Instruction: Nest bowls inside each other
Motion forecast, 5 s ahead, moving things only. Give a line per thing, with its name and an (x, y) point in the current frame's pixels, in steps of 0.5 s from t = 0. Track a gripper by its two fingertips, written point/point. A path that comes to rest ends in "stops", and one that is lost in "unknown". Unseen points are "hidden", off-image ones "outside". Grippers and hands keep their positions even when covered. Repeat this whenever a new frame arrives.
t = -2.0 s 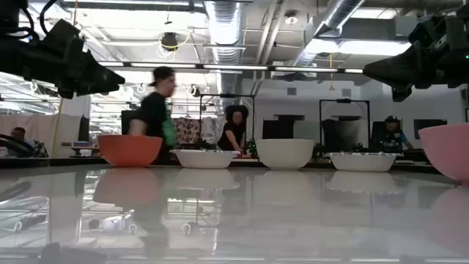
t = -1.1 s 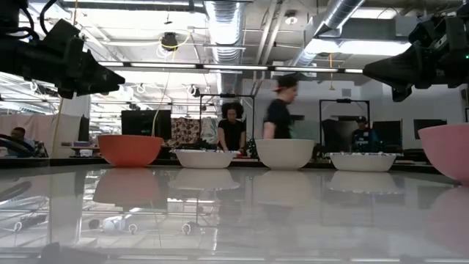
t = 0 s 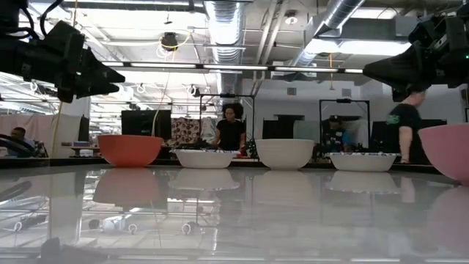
robot's left gripper: (118, 85)/(123, 75) (119, 86)/(123, 70) (120, 86)/(123, 63) (122, 75)/(122, 48) (123, 4)/outside outside (7, 1)/outside outside outside outside outside
robot's right gripper: (366, 72)/(364, 76) (366, 72)/(364, 76) (366, 72)/(364, 76) (363, 70)/(362, 77) (364, 43)/(363, 50) outside outside/(377, 2) (372, 7)/(370, 14) (365, 15)/(364, 21) stops

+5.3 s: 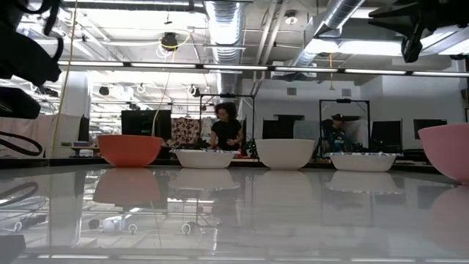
blue-patterned paper bowl: hidden (125, 114) (200, 66) (224, 61) (229, 58) (232, 60) (215, 74) (198, 88) (205, 116) (207, 123) (204, 133)
robot's left gripper: outside (102, 98)/(102, 98) (179, 49)/(179, 49) (185, 52)/(185, 52) (191, 48)/(191, 48) (194, 46)/(196, 43) (159, 34)/(170, 18) (149, 33)/(160, 18) (147, 35)/(158, 21) stops
robot's right gripper: (365, 15)/(364, 22) (339, 21)/(339, 27) (303, 40)/(305, 46) (278, 23)/(284, 46) (261, 45)/(272, 71) (267, 59)/(267, 60) (255, 63)/(255, 63) (223, 94)/(223, 94) (231, 120)/(232, 120) (230, 123)/(230, 123) (220, 137)/(220, 137)

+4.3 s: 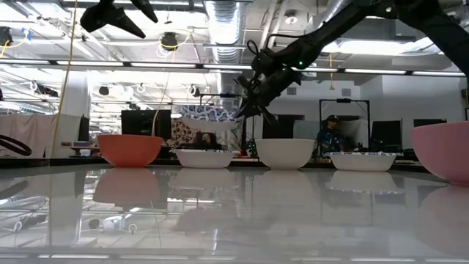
blue-patterned paper bowl: (209, 119) (205, 129) (202, 138) (202, 143) (202, 149) (202, 152) stops
robot's left gripper: (147, 36)/(158, 22) (147, 36)/(157, 21) (147, 36)/(157, 22) (147, 36)/(158, 21) (147, 36)/(158, 21) (147, 36)/(158, 21) (147, 36)/(157, 21) (147, 35)/(157, 21) (147, 35)/(157, 21) (143, 46)/(152, 31) (143, 44)/(151, 29)
robot's right gripper: (231, 120)/(231, 120) (218, 135)/(218, 135) (228, 138)/(228, 138) (229, 140)/(230, 141) (222, 135)/(227, 140) (224, 129)/(232, 137) (259, 74)/(264, 83) outside outside outside outside

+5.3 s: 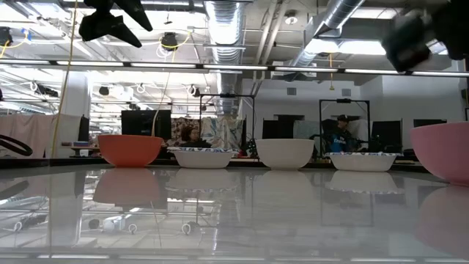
blue-patterned paper bowl: hidden hidden hidden hidden hidden hidden (468, 109) (428, 81) (331, 58) (246, 69) (209, 87)
robot's right gripper: outside outside outside outside outside outside outside (399, 102)/(398, 104) (308, 89)/(308, 90) (258, 86)/(258, 88) (237, 94)/(238, 95)

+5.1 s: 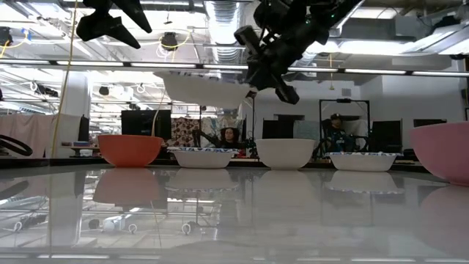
blue-patterned paper bowl: (206, 89) (207, 93) (213, 97) (219, 100) (213, 106) (203, 120) (202, 132) (203, 136) (204, 136) (204, 133) (205, 129)
robot's right gripper: (236, 95)/(237, 96) (236, 97)/(237, 97) (242, 101)/(242, 101) (245, 100)/(245, 101) (231, 105)/(232, 106) (226, 126)/(226, 126) (225, 133)/(226, 133) (228, 134)/(228, 134) (228, 133)/(228, 133) (228, 132)/(228, 132) (228, 128)/(228, 128)

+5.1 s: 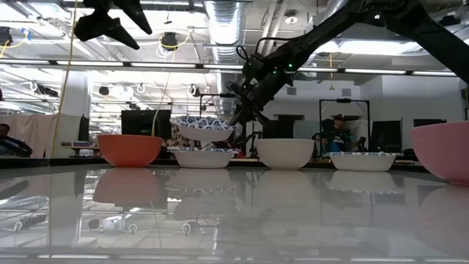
blue-patterned paper bowl: (205, 128) (197, 138) (199, 144) (200, 151) stops
robot's right gripper: (227, 127)/(228, 128) (220, 134)/(220, 135) (223, 139)/(223, 139) (222, 147)/(222, 147) (218, 147)/(221, 150) (215, 145)/(224, 153) (214, 138)/(223, 146) (221, 130)/(230, 137) (251, 97)/(259, 103) (289, 68)/(296, 74) (324, 71)/(334, 74)

